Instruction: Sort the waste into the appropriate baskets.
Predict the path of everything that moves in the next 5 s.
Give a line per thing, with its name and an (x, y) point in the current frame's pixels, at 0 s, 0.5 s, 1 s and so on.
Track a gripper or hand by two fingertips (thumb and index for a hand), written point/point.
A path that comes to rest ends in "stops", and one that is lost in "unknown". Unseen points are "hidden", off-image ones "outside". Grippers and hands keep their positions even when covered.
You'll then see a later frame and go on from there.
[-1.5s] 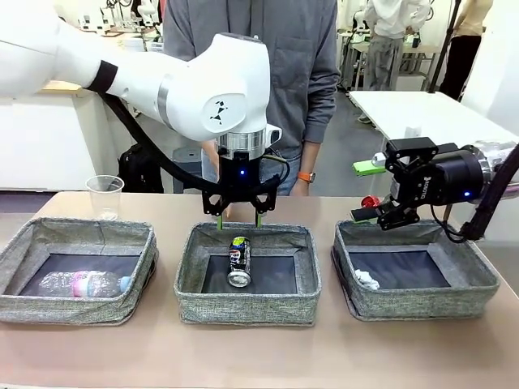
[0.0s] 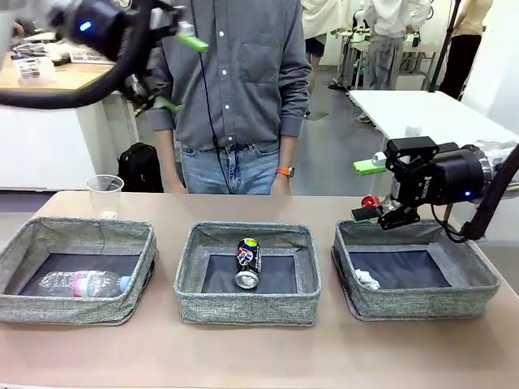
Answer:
hand on the left: (188, 200)/(182, 213) (195, 201)/(189, 214) (203, 202)/(197, 215) (209, 203)/(203, 216) (209, 203)/(203, 217) (207, 204)/(202, 217) stops
hand on the right: (271, 200)/(276, 214) (277, 202)/(281, 215) (282, 203)/(287, 217) (286, 201)/(291, 213) (287, 186)/(290, 194) (304, 183)/(315, 190) (322, 179)/(339, 185) (333, 178)/(355, 184) (334, 178)/(358, 188) (335, 178)/(362, 192) (335, 178)/(362, 192)
robot's left gripper: (208, 55)/(188, 105) (120, 131)/(118, 182) (124, 118)/(122, 170) stops
robot's right gripper: (353, 216)/(355, 170) (353, 216)/(355, 170) (353, 216)/(355, 170) (353, 216)/(355, 170) (353, 216)/(355, 170) (353, 216)/(355, 170) (353, 216)/(355, 170) (366, 217)/(340, 197) (433, 188)/(391, 182) (434, 191)/(390, 185) (442, 196)/(402, 195)

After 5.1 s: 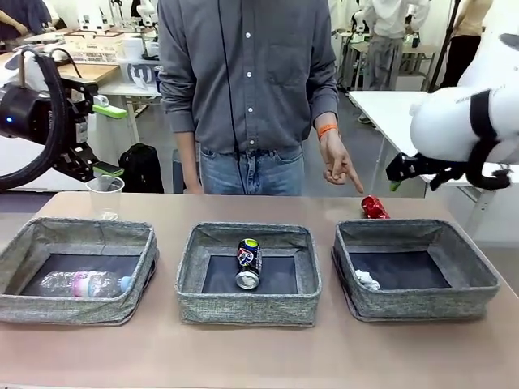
crushed red can: (375, 210) (375, 210) (375, 210) (375, 210) (376, 210) (378, 210) (379, 209) (391, 193) (406, 189) (406, 221) (373, 198)
hand on the left: (205, 205)/(200, 219) (205, 205)/(200, 219) (205, 205)/(200, 219) (205, 205)/(200, 219) (205, 205)/(200, 219) (205, 205)/(200, 219) (205, 205)/(200, 219) (204, 205)/(199, 219) (198, 205)/(193, 218) (189, 205)/(183, 219) (186, 206)/(179, 219)
hand on the right: (335, 178)/(362, 192) (335, 178)/(362, 193) (335, 178)/(360, 193) (333, 179)/(359, 194) (333, 179)/(358, 194) (333, 178)/(358, 193) (334, 178)/(358, 193) (328, 179)/(349, 194) (309, 186)/(321, 200) (288, 197)/(293, 209) (278, 200)/(283, 213)
robot's right gripper: (435, 190)/(396, 188) (395, 191)/(364, 187) (398, 207)/(367, 205) (390, 213)/(361, 211) (382, 213)/(366, 212) (377, 213)/(373, 213) (381, 213)/(370, 212) (392, 193)/(380, 190) (414, 169)/(400, 167) (397, 215)/(381, 216) (398, 208)/(382, 208)

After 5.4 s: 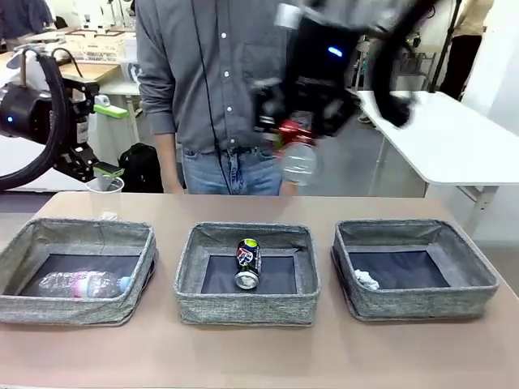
crushed red can: (296, 151) (284, 115) (277, 87) (279, 72) (278, 73) (278, 73) (278, 73) (278, 73) (278, 73) (276, 90) (263, 175)
hand on the left: (187, 205)/(180, 219) (199, 205)/(193, 218) (207, 204)/(202, 218) stops
hand on the right: (279, 200)/(284, 214) (288, 202)/(292, 216) (293, 204)/(298, 218) (294, 205)/(298, 219) (294, 205)/(298, 219) (290, 200)/(294, 213) (277, 186)/(281, 200) (256, 168)/(263, 185) (254, 177)/(271, 204) stops
robot's right gripper: (311, 159)/(289, 157) (282, 122)/(257, 122) (291, 95)/(264, 95) (292, 83)/(266, 82) (291, 83)/(264, 83) (291, 83)/(264, 83) (291, 83)/(264, 83) (291, 83)/(264, 83) (291, 83)/(264, 83) (291, 85)/(264, 85) (266, 168)/(247, 170)

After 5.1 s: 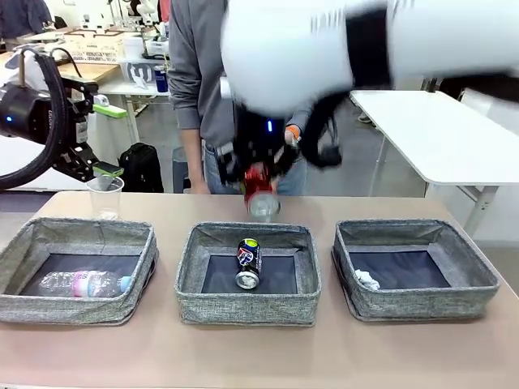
black soda can: (248, 263) (248, 263) (248, 263) (236, 264) (230, 264) stops
crushed red can: (260, 192) (257, 225) (257, 231) (280, 263) (287, 278) stops
hand on the left: (211, 203)/(205, 216) (209, 203)/(204, 216) (209, 203)/(203, 216) (208, 203)/(202, 216) (204, 203)/(199, 217) (194, 204)/(188, 218) (187, 205)/(181, 218) (186, 205)/(180, 219) (201, 201)/(195, 216) (188, 179)/(172, 185) (165, 172)/(138, 178)
hand on the right: (257, 176)/(273, 202) (259, 176)/(274, 201) (261, 177)/(273, 201) (262, 182)/(271, 203) (275, 185)/(281, 201) (284, 194)/(289, 208) (283, 201)/(288, 214) (280, 201)/(285, 215) (290, 204)/(295, 218) (296, 206)/(301, 220) (297, 207)/(302, 220)
robot's right gripper: (264, 187)/(245, 189) (259, 222)/(243, 223) (263, 217)/(238, 219) (272, 212)/(232, 214) (275, 210)/(231, 210) (286, 196)/(251, 171) (337, 217)/(320, 173) (325, 210)/(305, 167) stops

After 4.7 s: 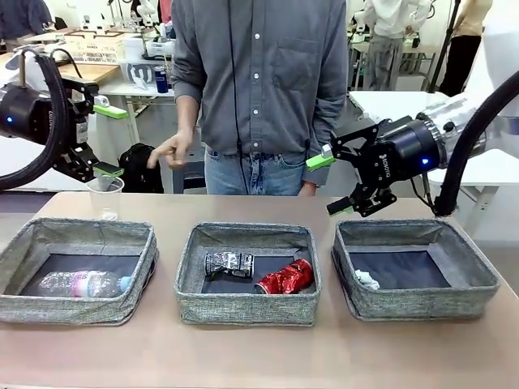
hand on the left: (173, 166)/(150, 167) (161, 177)/(130, 186) stops
robot's left gripper: (124, 119)/(121, 171) (124, 119)/(121, 171) (120, 123)/(118, 168) (101, 97)/(100, 115) (102, 88)/(95, 98) (100, 95)/(89, 91) (100, 95)/(89, 91) (101, 104)/(90, 96) (73, 150)/(90, 140) (72, 148)/(73, 134) (71, 158)/(81, 143)

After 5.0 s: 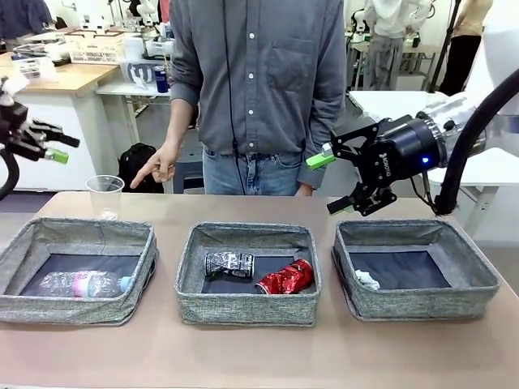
clear plastic cup: (105, 197) (105, 197) (105, 197) (106, 197) (107, 197) (116, 196) (126, 199) (144, 213) (142, 223) stops
robot's left gripper: (71, 158)/(81, 143) (44, 187)/(59, 171) (75, 197)/(83, 181) (84, 202)/(93, 185) (93, 206)/(103, 190) (103, 208)/(112, 193) (105, 212)/(117, 197) (110, 209)/(122, 194) (111, 208)/(121, 193) (112, 208)/(121, 193) (99, 203)/(111, 187)

